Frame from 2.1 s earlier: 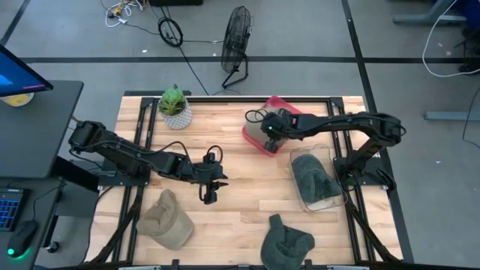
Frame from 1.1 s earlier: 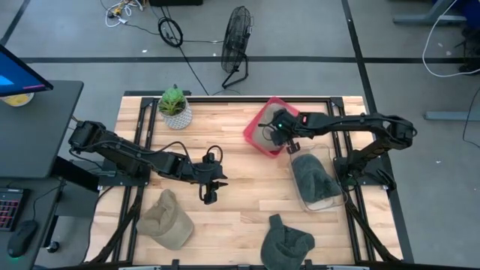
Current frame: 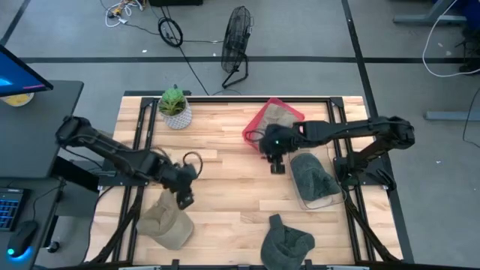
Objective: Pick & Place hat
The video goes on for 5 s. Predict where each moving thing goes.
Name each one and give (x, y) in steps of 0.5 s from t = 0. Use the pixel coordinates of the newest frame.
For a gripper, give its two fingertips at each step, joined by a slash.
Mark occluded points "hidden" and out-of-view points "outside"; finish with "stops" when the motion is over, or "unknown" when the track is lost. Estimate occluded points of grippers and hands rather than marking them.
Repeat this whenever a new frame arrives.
tan baseball cap: (166, 221) (166, 221) (166, 221) (166, 221) (168, 222) (178, 217) (202, 199) (215, 190) (219, 181) (228, 172) (259, 138)
robot's left gripper: (192, 191)/(193, 195) (169, 215)/(171, 220) (158, 208)/(160, 213) (161, 210)/(165, 218) (164, 211)/(171, 220) (178, 217)/(178, 217) (203, 197)/(203, 197) (216, 187)/(216, 187) (217, 182)/(217, 183) (216, 173)/(217, 180) (213, 161)/(215, 169)
robot's right gripper: (262, 158)/(262, 151) (257, 174)/(255, 167) (255, 176)/(254, 168) (254, 175)/(252, 168) (254, 175)/(252, 168) (249, 175)/(247, 168) (229, 192)/(225, 181) (221, 188)/(218, 174) (222, 184)/(222, 182) (227, 177)/(227, 176) (261, 148)/(261, 147)

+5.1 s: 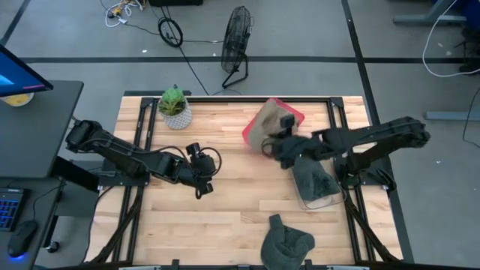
dark green baseball cap: (286, 245) (286, 245) (286, 245) (286, 245) (286, 245) (286, 245) (286, 245) (283, 244) (276, 240) (289, 190) (298, 183)
robot's left gripper: (213, 161)/(215, 169) (213, 161)/(215, 169) (213, 161)/(215, 169) (213, 161)/(215, 169) (213, 161)/(215, 169) (213, 161)/(216, 169) (216, 174)/(218, 182) (224, 177)/(223, 187) stops
robot's right gripper: (269, 138)/(269, 137) (275, 131)/(275, 130) (274, 143)/(274, 142) (275, 143)/(274, 137) (267, 167)/(266, 156) (283, 235)/(280, 224) (287, 259)/(288, 248) (280, 247)/(279, 242) (278, 240)/(278, 240) (291, 195)/(291, 195) (312, 174)/(312, 174)

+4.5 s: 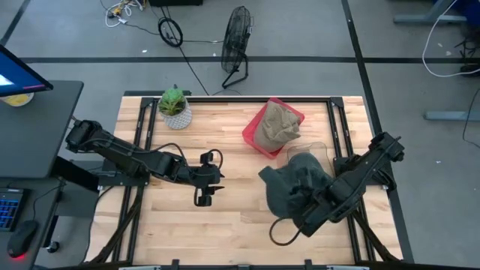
dark green baseball cap: (289, 190) (298, 183) (308, 177) stops
robot's left gripper: (224, 177)/(223, 187) (224, 177)/(223, 187) (224, 177)/(223, 187) (224, 177)/(223, 187) (221, 171)/(222, 181) (192, 150)/(192, 160) (185, 148)/(186, 158) (182, 142)/(184, 151) (181, 137)/(183, 147) (188, 143)/(189, 152) (189, 147)/(190, 155)
robot's right gripper: (291, 195)/(291, 195) (312, 174)/(312, 174) (319, 177)/(319, 177) (311, 180)/(311, 178) (307, 184)/(307, 178) (303, 172)/(302, 166) (309, 170)/(308, 166) (312, 158)/(312, 154) (307, 159)/(307, 156) (302, 160)/(302, 156) (301, 158)/(300, 155)

